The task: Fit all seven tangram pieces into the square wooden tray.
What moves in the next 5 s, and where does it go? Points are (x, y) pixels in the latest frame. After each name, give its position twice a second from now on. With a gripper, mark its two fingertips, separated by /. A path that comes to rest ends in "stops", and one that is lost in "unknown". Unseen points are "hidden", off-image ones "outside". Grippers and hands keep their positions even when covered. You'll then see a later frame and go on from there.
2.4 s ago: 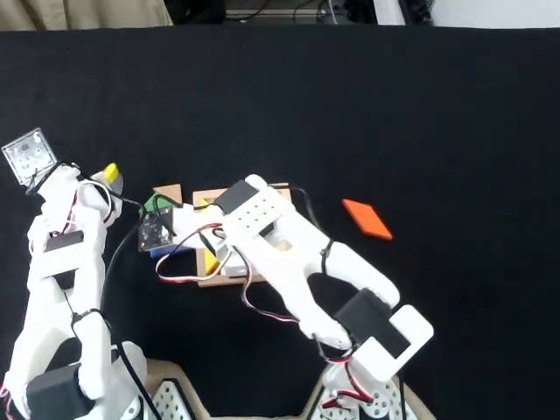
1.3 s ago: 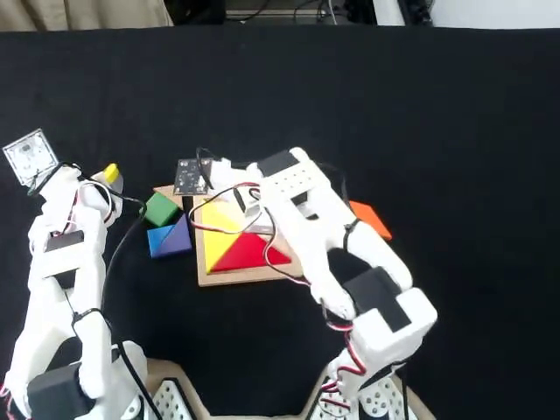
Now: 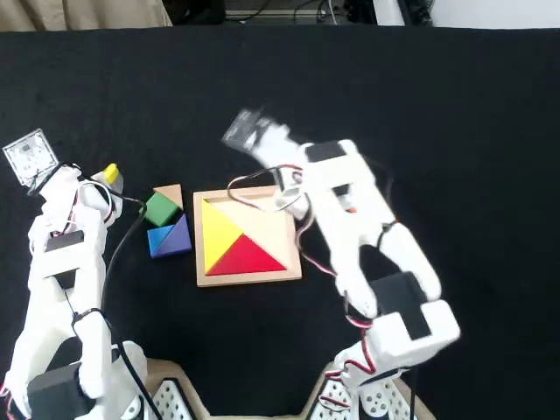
left gripper: (101, 194)/(113, 182) (118, 194)/(132, 185) (139, 201)/(154, 198) (146, 202)/(162, 203) (150, 201)/(167, 205) (153, 199)/(172, 206) (160, 195)/(177, 203) (163, 194)/(180, 201) (154, 201)/(171, 204) (145, 208)/(162, 206) (134, 216)/(150, 211)
right gripper: (291, 208)/(304, 198) (349, 194)/(368, 191) (368, 194)/(389, 194) (369, 195)/(389, 196) (368, 197)/(388, 197) (367, 198)/(388, 198) (367, 198)/(388, 198) (367, 199)/(387, 198) (364, 203)/(385, 202) (361, 207)/(382, 205) (357, 214)/(381, 209)

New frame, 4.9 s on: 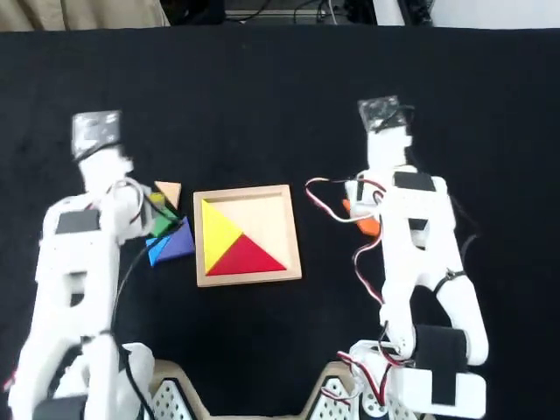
orange parallelogram: (367, 219) (367, 219) (353, 219) (335, 219) (298, 230) (278, 238) (275, 241) (279, 242) stops
left gripper: (138, 213)/(155, 208) (125, 221)/(139, 214) stops
right gripper: (359, 211)/(381, 207) (353, 222)/(379, 211) (340, 217)/(364, 209) (325, 210)/(346, 206) (289, 221)/(310, 218) (267, 235)/(289, 231) (264, 242)/(285, 235) (268, 244)/(289, 236) stops

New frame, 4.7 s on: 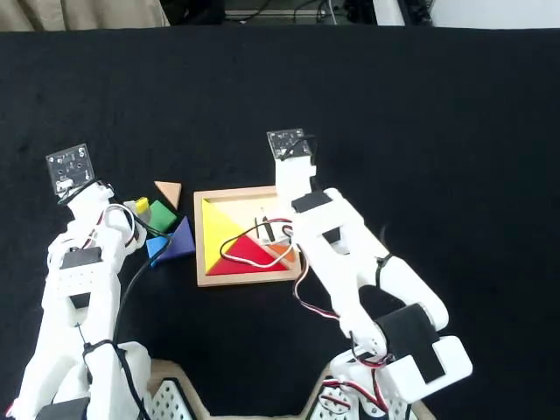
square wooden tray: (248, 235) (248, 235) (252, 235) (253, 235) (269, 234) (280, 235) (291, 236) stops
large yellow triangle: (217, 236) (217, 236) (221, 234) (222, 234) (238, 235) (251, 235) (263, 234) stops
large red triangle: (245, 259) (245, 259) (250, 259) (251, 259) (269, 257) (280, 259) (291, 260) stops
orange parallelogram: (282, 241) (282, 241) (283, 242) (284, 242) hidden hidden (320, 241) stops
right gripper: (270, 241)/(292, 235) (270, 241)/(292, 236) (269, 243)/(297, 236) (270, 246)/(298, 235) (272, 246)/(313, 233) (296, 234)/(326, 226) (319, 222)/(339, 219) (309, 209)/(328, 203) (301, 215)/(320, 206) (301, 220)/(319, 211) (301, 222)/(320, 213)

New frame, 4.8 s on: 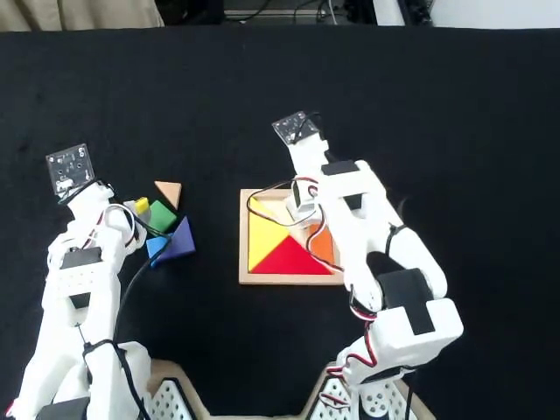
purple triangle: (179, 242) (179, 242) (179, 242) (181, 243) (188, 248) (189, 248) hidden hidden hidden hidden (304, 186)
green square: (159, 218) (163, 216) (167, 215) (172, 213) (180, 209) (179, 207) (179, 207) hidden hidden hidden (179, 207)
left gripper: (129, 221)/(143, 214) (134, 221)/(148, 218) (139, 221)/(153, 222) (147, 220)/(160, 226) (163, 224)/(179, 233) (174, 241)/(196, 266) (178, 243)/(198, 267) (185, 241)/(202, 262) (192, 239)/(206, 256) (219, 231)/(233, 242) (275, 212)/(296, 217)
right gripper: (301, 222)/(319, 213) (302, 222)/(321, 213) (303, 222)/(322, 214) (305, 222)/(323, 214) (308, 221)/(326, 213) (313, 219)/(333, 212) (325, 217)/(345, 211) (325, 216)/(346, 210) (326, 215)/(346, 209) (342, 211)/(362, 208) (381, 202)/(400, 207)

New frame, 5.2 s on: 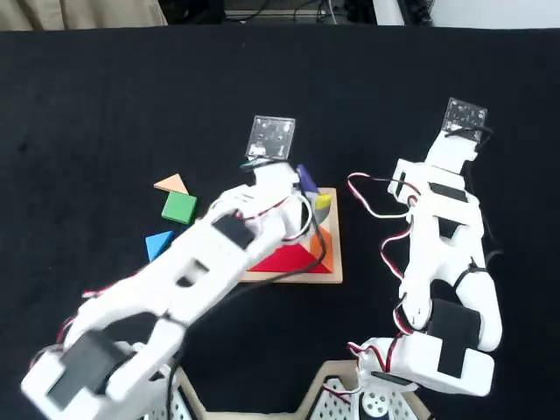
purple triangle: (304, 186) (313, 198) (317, 205) stops
left gripper: (297, 205)/(321, 207) (303, 205)/(326, 198) (305, 205)/(328, 193) (291, 201)/(315, 190) (231, 202)/(251, 191) (171, 203)/(187, 193) (147, 204)/(162, 193) stops
right gripper: (396, 199)/(416, 207) (396, 199)/(416, 207) (396, 199)/(416, 207) (392, 199)/(411, 206) (370, 201)/(388, 203) (348, 203)/(365, 200) (337, 202)/(355, 196) (335, 198)/(352, 192) (322, 203)/(340, 197) (307, 214)/(328, 204) (302, 216)/(323, 206)

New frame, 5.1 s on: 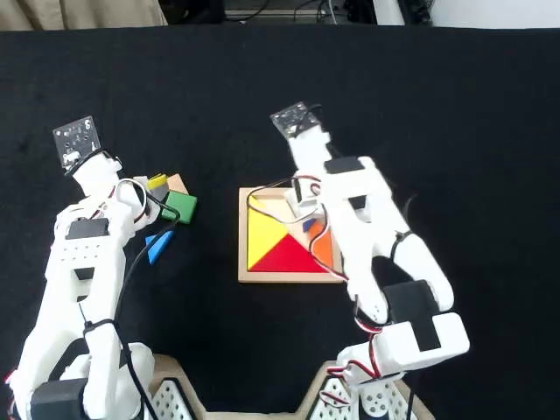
purple triangle: (313, 207) (319, 206) (320, 207) (320, 209) (321, 214) (323, 215) (322, 213) (320, 213) (318, 213) hidden hidden
right gripper: (301, 216)/(322, 206) (310, 215)/(330, 205) (311, 202)/(329, 193) (309, 189)/(326, 180) (305, 199)/(322, 190) (314, 208)/(331, 199) (327, 210)/(344, 202) (325, 208)/(342, 199) (320, 217)/(338, 207) (308, 230)/(324, 218) (305, 231)/(321, 219)

